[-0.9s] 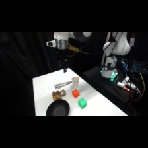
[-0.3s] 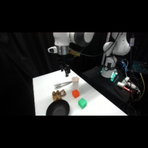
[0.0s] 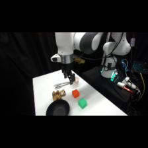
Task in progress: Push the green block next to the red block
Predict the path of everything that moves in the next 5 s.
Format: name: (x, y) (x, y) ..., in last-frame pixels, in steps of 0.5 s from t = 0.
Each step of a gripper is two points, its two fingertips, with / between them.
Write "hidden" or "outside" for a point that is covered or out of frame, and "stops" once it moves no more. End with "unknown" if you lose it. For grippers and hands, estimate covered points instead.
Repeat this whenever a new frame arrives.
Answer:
green block: (82, 103) (82, 103) (82, 103) (82, 103) (82, 103) (82, 103) (82, 103) (82, 103) (80, 100) (78, 98) (78, 97)
gripper: (66, 78)/(71, 84) (70, 87)/(77, 94) (75, 95)/(83, 104) (77, 97)/(86, 106) (78, 97)/(86, 107) (83, 102)/(92, 111) (87, 107)/(96, 117) (87, 109)/(95, 119) (81, 103)/(87, 113) (79, 99)/(84, 107) (80, 98)/(86, 107)

